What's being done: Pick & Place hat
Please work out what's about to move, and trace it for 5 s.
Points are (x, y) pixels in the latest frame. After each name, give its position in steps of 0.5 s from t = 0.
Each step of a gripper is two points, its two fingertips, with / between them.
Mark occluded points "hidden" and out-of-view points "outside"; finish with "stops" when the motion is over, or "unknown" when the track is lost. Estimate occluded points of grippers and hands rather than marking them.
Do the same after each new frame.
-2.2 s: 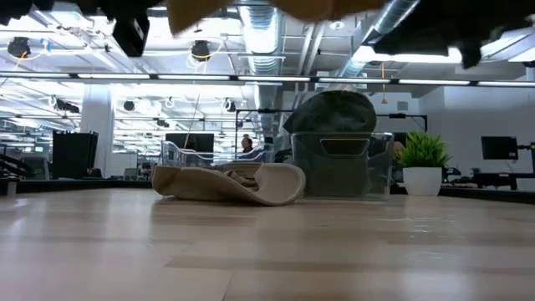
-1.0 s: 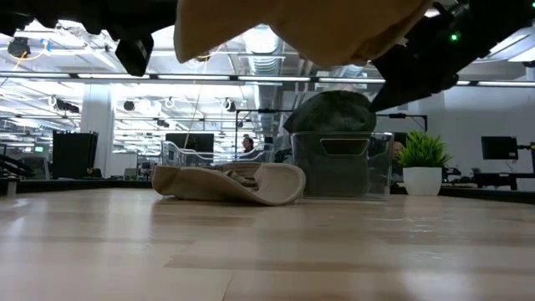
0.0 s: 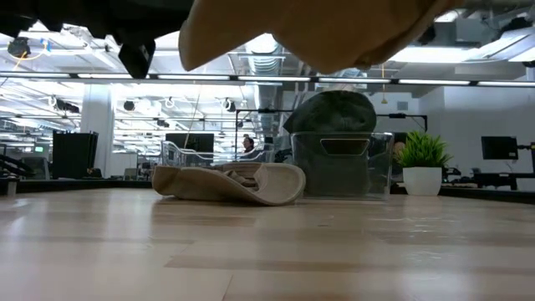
tan baseball cap: (318, 18) (328, 27) (293, 17) (284, 17) (297, 18) (308, 18) (328, 25) (319, 29) (311, 38) (297, 38) (297, 36)
robot's left gripper: (203, 13)/(203, 11) (201, 8)/(200, 6) (192, 3)/(191, 1) (191, 5)/(190, 4) (191, 5)/(190, 3) (198, 7)/(197, 6) (198, 5)/(198, 3) (196, 4)/(195, 2) (186, 9)/(185, 7) (180, 20)/(180, 18) (182, 19)/(181, 17)
robot's right gripper: (338, 32)/(338, 32) (307, 71)/(307, 71) (319, 36)/(319, 36) outside outside outside (345, 48)/(345, 48) (350, 41)/(350, 41) (347, 43)/(347, 43) (344, 27)/(344, 27) (321, 33)/(321, 33)

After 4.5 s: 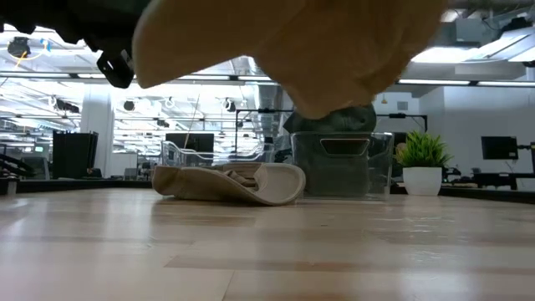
tan baseball cap: (297, 38) (297, 36) (304, 36) (318, 40) (317, 32) (305, 15) (294, 23) (282, 18) (305, 34) (280, 48) (238, 52)
robot's left gripper: (180, 20)/(180, 18) (182, 19)/(181, 17) (182, 19)/(181, 17) (186, 24)/(185, 22) (184, 18)/(184, 16) outside (193, 3)/(193, 1) (195, 17)/(195, 15) (193, 32)/(193, 30) (182, 30)/(182, 29) (145, 15)/(145, 15)
robot's right gripper: (344, 27)/(344, 27) (321, 33)/(321, 33) (303, 44)/(303, 44) (316, 14)/(316, 14) outside (324, 11)/(324, 11) (290, 47)/(290, 47) (260, 7)/(260, 7) outside outside outside

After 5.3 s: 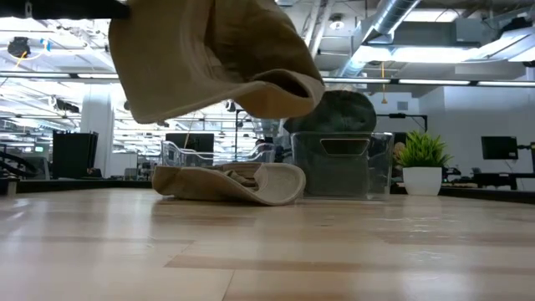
tan baseball cap: (213, 54) (212, 51) (239, 40) (271, 24) (288, 8) (294, 22) (291, 23) (288, 24) (285, 33) (284, 54) (290, 72)
robot's left gripper: (129, 8)/(128, 9) (134, 15)/(134, 15) (163, 34)/(164, 34) outside outside (236, 13)/(237, 12) (237, 12)/(238, 12) (232, 24)/(233, 23) (230, 12)/(232, 9) outside outside
robot's right gripper: outside (288, 9)/(288, 9) outside outside (306, 38)/(306, 38) (299, 23)/(301, 35) (291, 42)/(302, 68) (275, 45)/(283, 60) (287, 61)/(288, 61) (299, 82)/(299, 82) (335, 130)/(335, 130)

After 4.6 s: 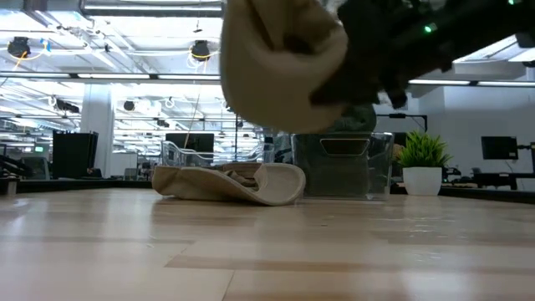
tan baseball cap: (284, 59) (291, 75) (296, 80) (294, 52) (294, 32) (294, 33) (294, 29) (295, 29) (295, 29) (295, 29) (295, 23)
robot's right gripper: (310, 98)/(310, 98) (333, 129)/(333, 129) (331, 124)/(331, 124) (321, 87)/(321, 87) (326, 71)/(326, 71) (326, 71)/(326, 71) (326, 66)/(326, 66) (326, 66)/(327, 66) (326, 66)/(326, 66) (324, 60)/(324, 60) (330, 60)/(330, 60)

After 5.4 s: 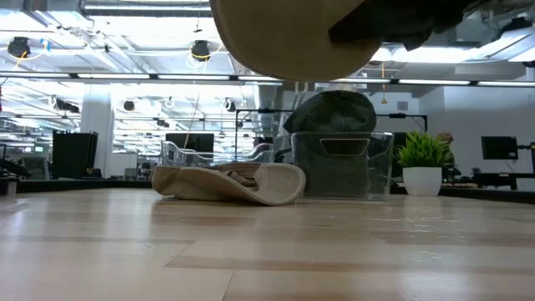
tan baseball cap: (297, 15) (299, 19) (302, 16) (308, 10) (303, 25) (311, 17) (347, 2) hidden hidden hidden hidden
robot's right gripper: (333, 36)/(333, 36) (333, 47)/(333, 47) (334, 45)/(334, 45) (341, 19)/(341, 19) (338, 56)/(338, 56) (344, 46)/(344, 46) outside outside outside outside outside

